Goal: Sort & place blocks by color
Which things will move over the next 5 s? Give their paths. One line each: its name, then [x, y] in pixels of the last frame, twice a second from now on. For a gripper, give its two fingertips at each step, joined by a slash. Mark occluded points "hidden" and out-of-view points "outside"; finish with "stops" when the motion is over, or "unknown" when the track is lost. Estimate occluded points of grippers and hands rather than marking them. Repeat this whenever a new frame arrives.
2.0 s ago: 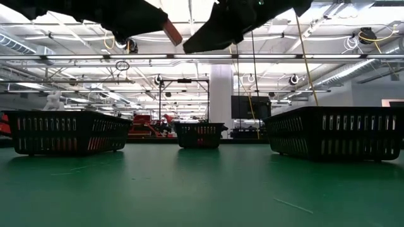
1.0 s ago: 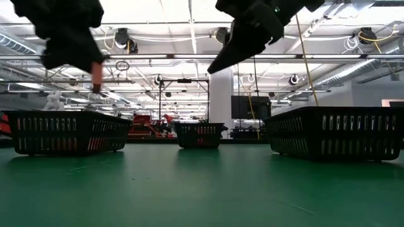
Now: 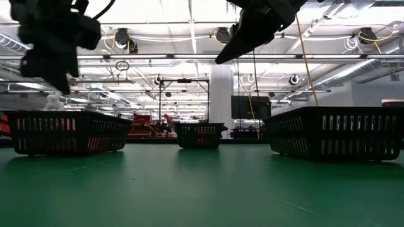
robot's left gripper: [67, 95]/[75, 80] [139, 62]/[139, 45] [162, 39]/[161, 27] [162, 43]/[159, 32] [142, 29]/[141, 26] [126, 33]/[126, 32] [126, 32]/[126, 32] [123, 34]/[121, 30] [122, 37]/[118, 32] [124, 36]/[120, 32] [123, 41]/[121, 37]
robot's right gripper: [218, 63]/[215, 65] [228, 52]/[227, 54] [260, 56]/[258, 59] [266, 63]/[264, 66] [287, 64]/[285, 69] [297, 60]/[295, 66] [297, 50]/[294, 56] [298, 48]/[295, 55] [299, 54]/[296, 60] [301, 59]/[297, 65] [302, 67]/[299, 72]

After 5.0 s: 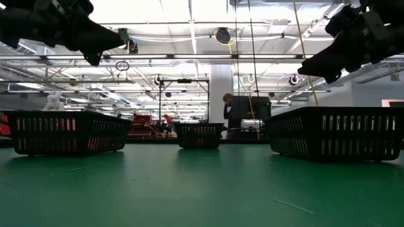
robot's left gripper: [123, 41]/[121, 37] [127, 31]/[125, 27] [122, 47]/[120, 43] [110, 50]/[110, 50] [95, 52]/[94, 52] [89, 47]/[89, 47] stops
robot's right gripper: [302, 67]/[299, 72] [304, 72]/[300, 77] [303, 73]/[300, 78] [304, 81]/[300, 86] [304, 79]/[300, 84] [304, 80]/[300, 85] [303, 81]/[301, 84] [302, 58]/[302, 58] [311, 74]/[311, 74] [317, 73]/[317, 73] [318, 71]/[318, 71]

